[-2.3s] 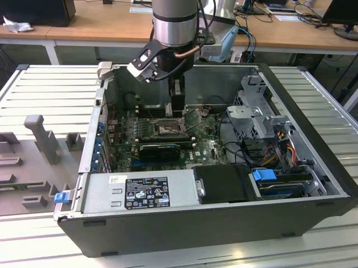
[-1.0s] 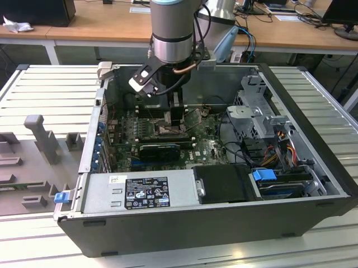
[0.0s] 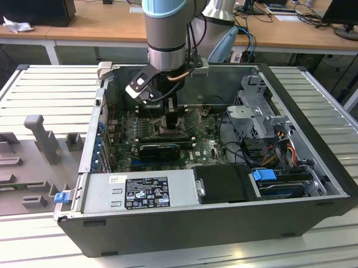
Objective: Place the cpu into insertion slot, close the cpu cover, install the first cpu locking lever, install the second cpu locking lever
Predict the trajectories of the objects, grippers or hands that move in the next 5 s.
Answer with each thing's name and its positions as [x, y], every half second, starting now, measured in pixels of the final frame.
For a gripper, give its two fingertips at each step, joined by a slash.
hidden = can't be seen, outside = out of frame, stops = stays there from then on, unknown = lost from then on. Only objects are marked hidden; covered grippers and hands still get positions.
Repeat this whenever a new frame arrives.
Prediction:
gripper: [171, 129]/[170, 117] [170, 131]/[168, 119] [170, 133]/[168, 121] [170, 133]/[168, 122] [170, 134]/[168, 122] [170, 134]/[168, 122] [170, 134]/[168, 121] [170, 132]/[168, 119] [169, 128]/[169, 123] stops

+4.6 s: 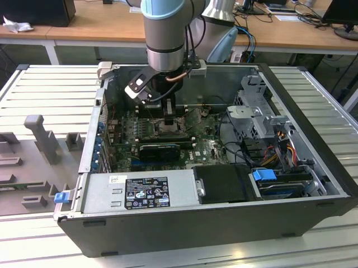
gripper: [169, 125]/[169, 125] [169, 124]/[169, 124] [169, 124]/[169, 123] [169, 123]/[169, 123] [169, 122]/[169, 122] [172, 122]/[172, 122] [172, 121]/[172, 120] [172, 119]/[172, 119] stops

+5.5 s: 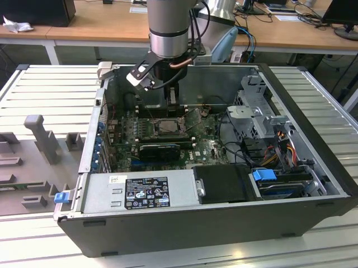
gripper: [172, 117]/[172, 116] [172, 116]/[172, 116] [172, 115]/[172, 115] [172, 114]/[172, 113] [177, 113]/[177, 113] [181, 113]/[181, 113] [186, 115]/[186, 115] [194, 116]/[194, 115] [200, 115]/[200, 114] [208, 114]/[208, 114] [209, 116]/[209, 116]

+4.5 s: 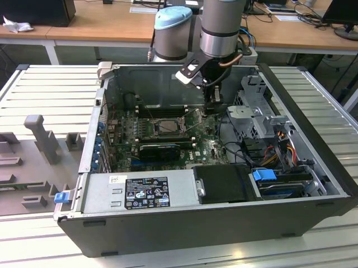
metal CPU socket cover: [191, 119] [191, 119] [190, 118] [188, 118] [186, 117] [184, 117] stops
gripper: [208, 114]/[208, 114] [209, 116]/[209, 116] [206, 117]/[206, 116] [201, 117]/[201, 116] [197, 117]/[197, 116] [194, 117]/[194, 117] [192, 117]/[192, 117] [192, 117]/[192, 117] stops

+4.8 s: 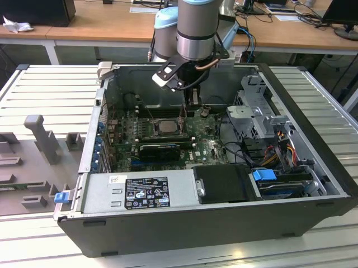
metal CPU socket cover: [182, 117] [182, 117] [181, 117] [181, 117] [180, 118] [177, 120] [174, 122] [171, 124] [168, 126] stops

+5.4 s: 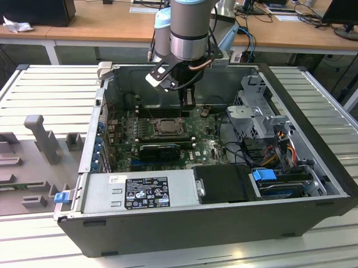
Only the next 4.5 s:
gripper: [185, 117]/[184, 117] [184, 117]/[184, 117] [182, 118]/[182, 117] [179, 119]/[179, 119] [176, 120]/[176, 120] [171, 121]/[171, 121] [168, 121]/[168, 121] [166, 121]/[166, 121] [167, 117]/[167, 117] [167, 110]/[167, 110]

